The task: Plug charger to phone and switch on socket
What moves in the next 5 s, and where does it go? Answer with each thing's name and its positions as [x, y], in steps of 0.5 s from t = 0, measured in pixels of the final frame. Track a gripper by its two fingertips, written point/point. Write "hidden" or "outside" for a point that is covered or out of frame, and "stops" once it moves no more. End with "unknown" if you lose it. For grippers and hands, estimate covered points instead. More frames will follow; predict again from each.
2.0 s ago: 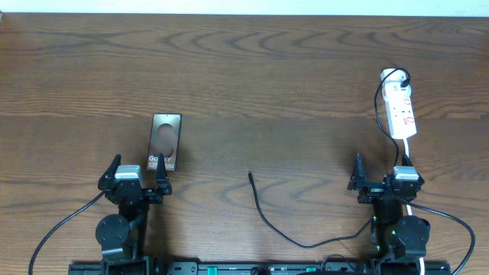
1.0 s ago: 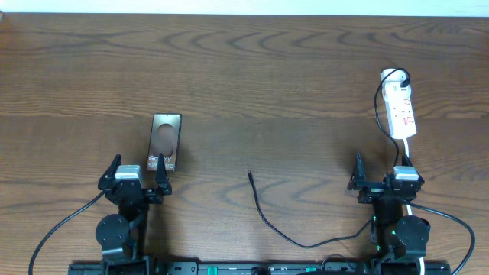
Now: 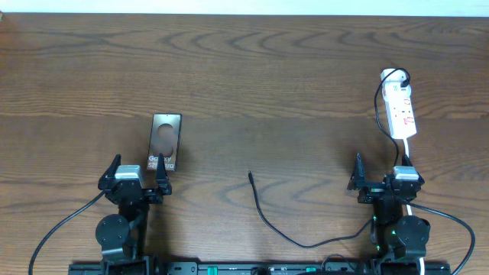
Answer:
robot's left gripper: [122, 156]/[161, 156] [122, 156]/[161, 156] [122, 156]/[161, 156] [122, 156]/[161, 156] [118, 149]/[158, 149] [121, 123]/[158, 118] [131, 133]/[161, 128] [129, 135]/[166, 130] [143, 146]/[178, 144] [141, 138]/[176, 137] [144, 143]/[178, 142]

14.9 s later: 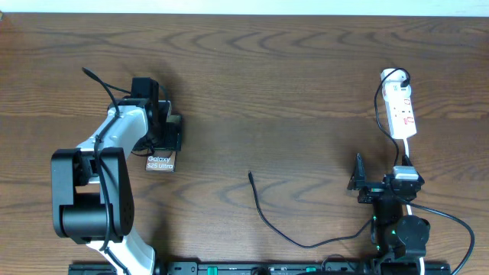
Galaxy smartphone: [164, 143] [166, 140] [173, 125] [179, 108] [184, 105] stops
robot's left gripper: [152, 146]/[177, 147] [155, 149]/[180, 149] [160, 126]/[186, 122] [177, 118]/[189, 98] [187, 118]/[183, 88] stops
robot's right gripper: [359, 155]/[401, 156] [359, 155]/[401, 156] [359, 155]/[401, 156] [359, 155]/[401, 156] [359, 155]/[401, 156] [359, 155]/[401, 156] [359, 155]/[401, 156] [359, 155]/[401, 156] [355, 156]/[397, 156] [349, 159]/[390, 157] [314, 116]/[342, 106]

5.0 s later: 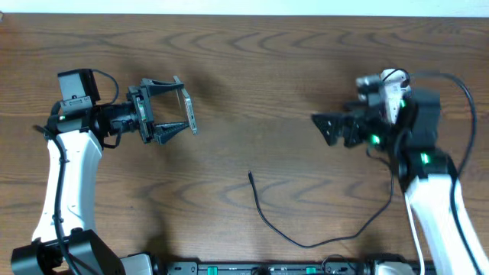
Galaxy smartphone: [186, 105] [186, 109] [185, 121] [190, 124] [201, 124] [211, 125] [215, 125] [215, 125] [224, 112] [251, 95] [249, 77]
robot's left gripper: [189, 119]/[183, 87] [186, 121]/[185, 90] [181, 134]/[189, 106] [188, 137]/[193, 108] [198, 138]/[200, 109] [213, 138]/[215, 108] [215, 138]/[218, 108] [215, 141]/[218, 104] [215, 136]/[219, 98] [200, 94]/[204, 62] [207, 89]/[208, 63]
robot's right gripper: [314, 116]/[342, 106] [286, 109]/[295, 106] [235, 126]/[254, 117] [216, 123]/[239, 115] [208, 130]/[228, 125] [210, 128]/[223, 126] [217, 126]/[220, 126] [220, 125]/[220, 125] [233, 114]/[233, 114] [256, 97]/[257, 97] [258, 79]/[258, 79]

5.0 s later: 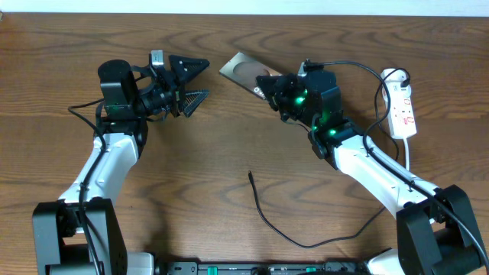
Galaxy smartphone: [249, 77] [234, 75] [218, 77] [211, 83] [210, 83] [209, 83] [207, 83] [186, 82] [157, 92] [144, 99] [143, 100]
robot's left gripper: [207, 89]/[208, 63] [205, 87]/[206, 60] [201, 80]/[201, 53] [198, 77]/[197, 52] [198, 70]/[197, 58] [201, 68]/[200, 61] [201, 65]/[201, 64] [191, 63]/[191, 62] [135, 71]/[135, 70] [138, 74]/[138, 73] [139, 75]/[139, 74]
robot's right gripper: [258, 79]/[258, 79] [245, 73]/[245, 74] [224, 82]/[224, 82] [215, 88]/[215, 89] [213, 90]/[213, 90] [213, 89]/[213, 89] [213, 87]/[213, 91] [210, 75]/[214, 103] [227, 69]/[237, 87] [233, 99]/[258, 106] [227, 175]/[260, 168]

